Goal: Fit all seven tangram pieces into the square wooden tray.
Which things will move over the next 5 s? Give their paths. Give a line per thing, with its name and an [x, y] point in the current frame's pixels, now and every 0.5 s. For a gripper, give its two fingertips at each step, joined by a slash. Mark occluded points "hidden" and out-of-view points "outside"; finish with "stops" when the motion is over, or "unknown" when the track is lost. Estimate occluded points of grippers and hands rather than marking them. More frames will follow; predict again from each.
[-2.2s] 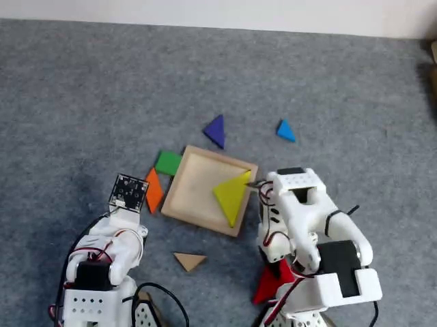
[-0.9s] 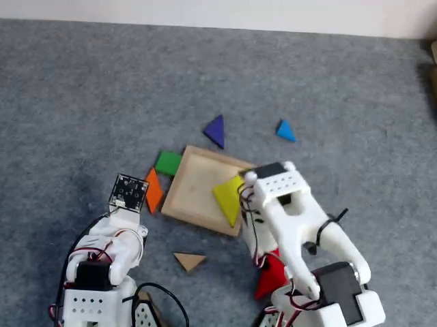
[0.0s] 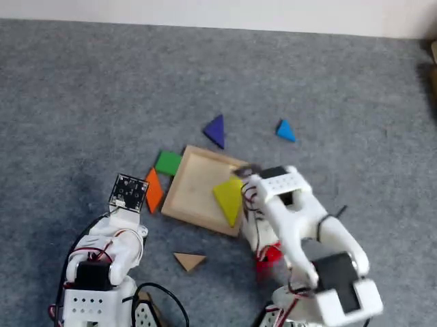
large red triangle: [271, 262] [271, 242] [268, 244] [269, 246] [270, 248] [271, 257] [271, 265] [270, 241] [270, 231] [269, 229] [270, 216]
right gripper: [269, 258]/[280, 251] [270, 219]/[282, 217] [263, 229]/[275, 225] [263, 233]/[276, 230] [265, 237]/[278, 234] [265, 256]/[278, 250] [265, 274]/[277, 267] [263, 246]/[276, 239] [263, 219]/[278, 214] [260, 234]/[276, 223] [263, 226]/[277, 214]

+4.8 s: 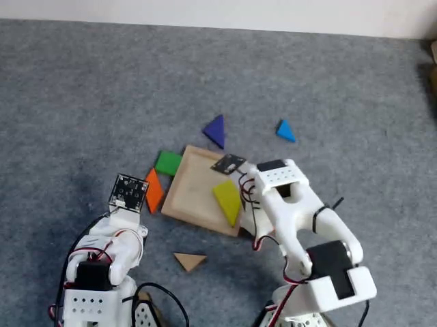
large red triangle: [268, 219] [274, 211] [273, 205] [241, 190] [213, 178] [203, 196] [208, 197] [208, 196] [208, 196] [208, 211] [208, 211]
right gripper: [260, 231]/[275, 218] [267, 219]/[280, 207] [268, 211]/[280, 200] [238, 197]/[249, 184] [210, 187]/[221, 173] [199, 204]/[209, 189] [203, 196]/[215, 182] [211, 176]/[223, 162] [209, 180]/[221, 169] [193, 203]/[203, 191] [199, 198]/[210, 185]

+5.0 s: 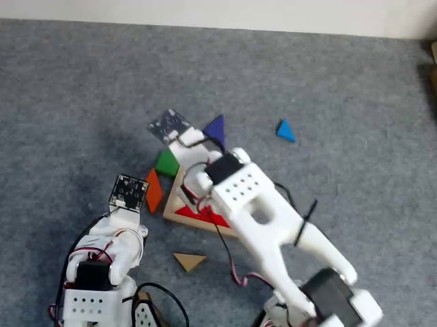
right gripper: [199, 198]/[210, 185] [237, 216]/[249, 205] [261, 183]/[275, 177] [279, 152]/[294, 149] [273, 131]/[290, 128] [277, 129]/[295, 126] [278, 130]/[296, 126] [280, 131]/[296, 126] [280, 133]/[295, 128] [281, 136]/[294, 130] [269, 125]/[282, 119]

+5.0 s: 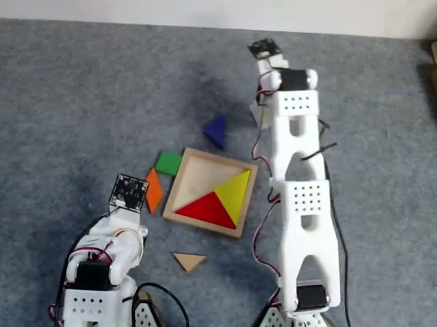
small light blue triangle: hidden [245, 131] hidden hidden hidden [230, 173] hidden hidden hidden [236, 170] [236, 170]
right gripper: [269, 125]/[282, 119] [238, 133]/[251, 126] [229, 154]/[242, 147] [223, 172]/[235, 164] [223, 175]/[235, 167] [220, 172]/[233, 163] [222, 172]/[235, 162] [200, 172]/[213, 160] [177, 173]/[190, 159] [163, 174]/[175, 158] [164, 173]/[175, 158]

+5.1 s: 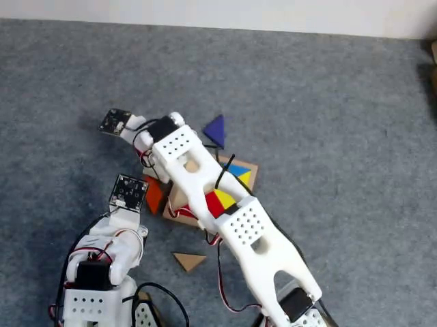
green square: hidden hidden [191, 147] [208, 167] [218, 171] [219, 174] [217, 175] hidden [216, 176] [216, 176] hidden
right gripper: [165, 173]/[175, 157] [170, 155]/[181, 140] [184, 152]/[197, 140] [201, 172]/[215, 161] [211, 175]/[226, 166] [211, 177]/[227, 168] [211, 178]/[228, 169] [216, 180]/[232, 171] [224, 175]/[240, 167] [216, 173]/[231, 165] [216, 187]/[231, 177]

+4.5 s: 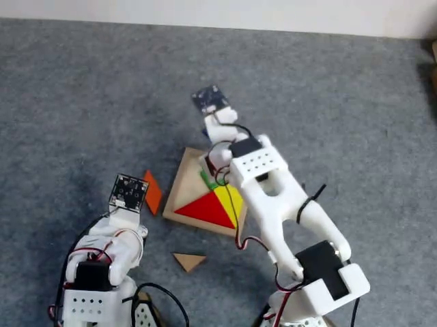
left gripper: [123, 219]/[128, 221] [123, 219]/[128, 221] [123, 219]/[128, 221] [123, 219]/[128, 221] [123, 219]/[128, 221] [123, 219]/[128, 221] [125, 211]/[130, 214] [131, 216]/[135, 219] [146, 225]/[149, 229] [170, 243]/[172, 248] [178, 248]/[181, 255]
right gripper: [216, 173]/[231, 165] [216, 187]/[231, 177] [216, 200]/[230, 189] [238, 217]/[251, 206] [277, 216]/[290, 210] [288, 217]/[299, 215] [290, 219]/[299, 217] [291, 223]/[298, 222] stops

